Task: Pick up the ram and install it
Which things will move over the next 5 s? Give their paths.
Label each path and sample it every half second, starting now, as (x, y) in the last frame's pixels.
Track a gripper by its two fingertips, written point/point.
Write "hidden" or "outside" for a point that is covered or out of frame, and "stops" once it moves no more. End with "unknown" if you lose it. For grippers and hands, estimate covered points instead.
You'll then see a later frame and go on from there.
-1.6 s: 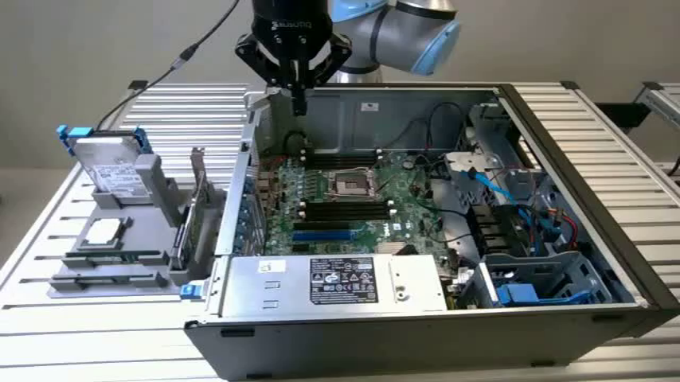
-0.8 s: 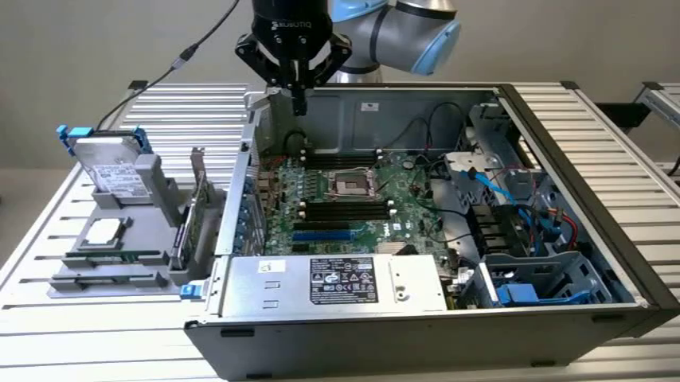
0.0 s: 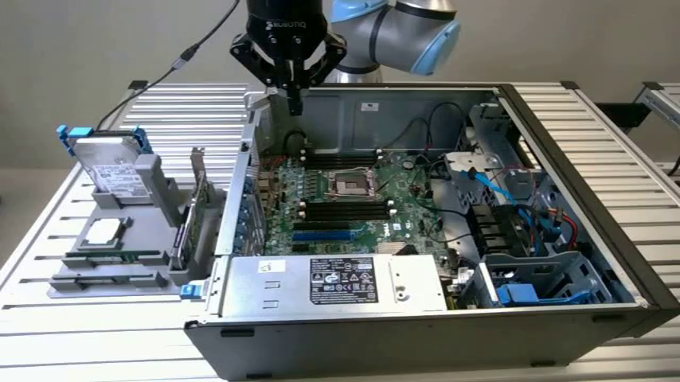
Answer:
gripper: (296, 110)/(296, 110) (281, 110)/(281, 110) (263, 110)/(263, 110) (245, 110)/(245, 110) (228, 111)/(228, 111) (214, 112)/(214, 112) (201, 114)/(201, 114) (188, 115)/(188, 115) (177, 118)/(176, 118) (167, 124)/(167, 124) (157, 132)/(157, 132)

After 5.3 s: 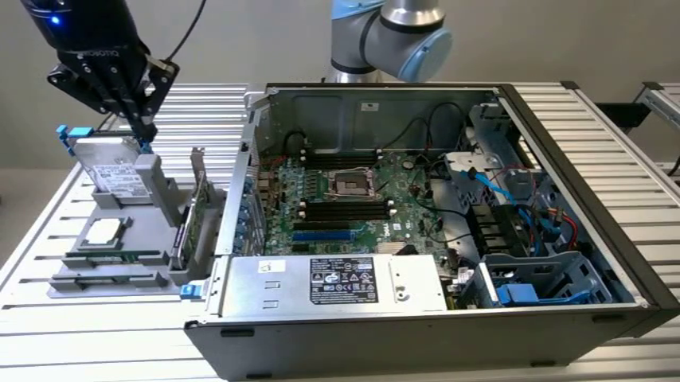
gripper: (149, 136)/(149, 136) (135, 142)/(135, 142) (122, 150)/(122, 150) (112, 159)/(112, 159) (101, 166)/(101, 166) (90, 172)/(90, 172) (79, 177)/(79, 177) (74, 180)/(74, 180) stops

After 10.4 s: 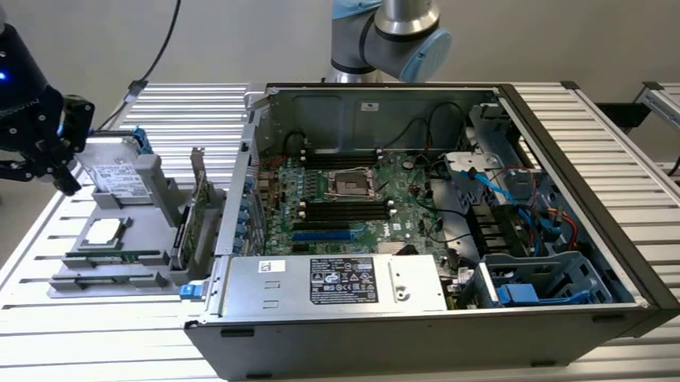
gripper: (69, 188)/(69, 188) (69, 189)/(69, 189) (69, 190)/(69, 190) (69, 191)/(69, 191) (69, 192)/(69, 192) (69, 193)/(69, 193) (69, 194)/(69, 194) (70, 193)/(69, 194) (74, 188)/(64, 200) (77, 192)/(64, 209) (79, 199)/(67, 216)

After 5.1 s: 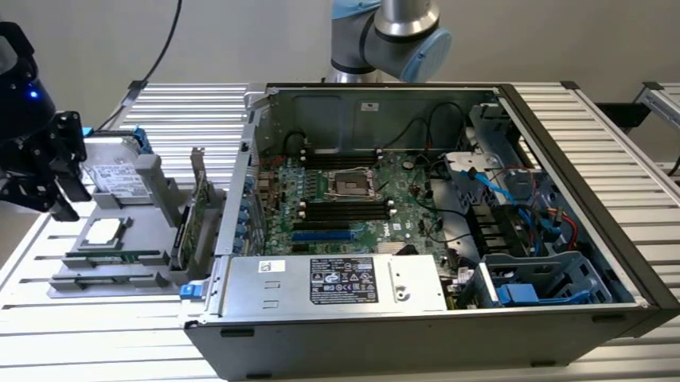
gripper: (80, 200)/(68, 217) (82, 207)/(71, 224) (85, 213)/(75, 230) (87, 218)/(78, 236) (90, 224)/(81, 241) (92, 230)/(85, 247) (95, 235)/(87, 253) (97, 241)/(91, 258) (100, 247)/(93, 264) (102, 252)/(96, 269) (104, 257)/(99, 274)

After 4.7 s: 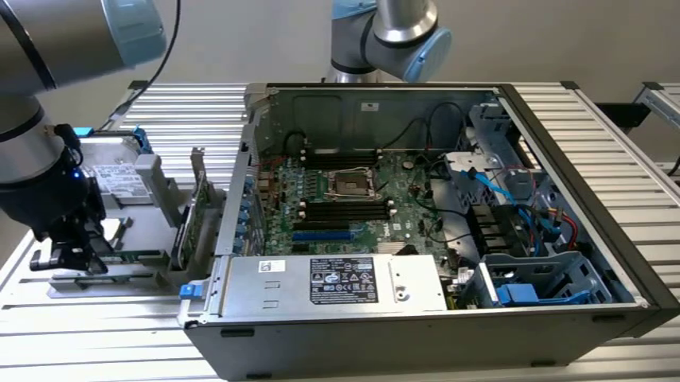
gripper: (103, 254)/(97, 271) (105, 259)/(100, 277) (108, 264)/(102, 281) (111, 267)/(106, 284) (114, 269)/(109, 286) (117, 272)/(112, 289) (117, 272)/(112, 289) (117, 271)/(112, 289) (117, 272)/(112, 288) (115, 279)/(114, 281) (115, 279)/(114, 281)

